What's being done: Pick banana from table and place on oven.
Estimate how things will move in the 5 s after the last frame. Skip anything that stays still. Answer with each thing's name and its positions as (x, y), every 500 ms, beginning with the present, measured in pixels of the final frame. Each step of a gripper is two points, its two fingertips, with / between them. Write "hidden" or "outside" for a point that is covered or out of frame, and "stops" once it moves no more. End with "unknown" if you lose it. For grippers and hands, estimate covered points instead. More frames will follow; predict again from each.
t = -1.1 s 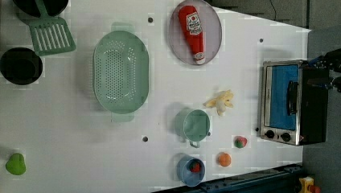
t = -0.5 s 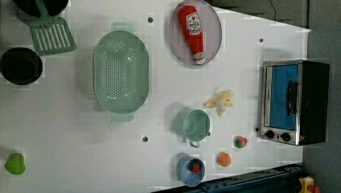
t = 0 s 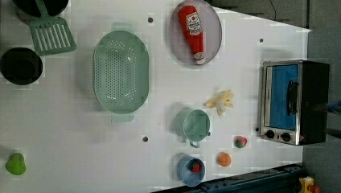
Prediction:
peeled yellow toy banana: (220, 102) (220, 102) (220, 102) (220, 102) (218, 106) (227, 101) (253, 98) (301, 103) (334, 107) (332, 111) (324, 111)
black robot gripper: (314, 108)/(326, 131) (242, 107)/(257, 125) (233, 96)/(245, 113) (217, 99)/(229, 114) (212, 103)/(223, 113) (222, 99)/(230, 104) (248, 96)/(257, 102) (299, 99)/(307, 106) (334, 102)/(339, 109) (330, 106)/(337, 113) (321, 108)/(330, 115)

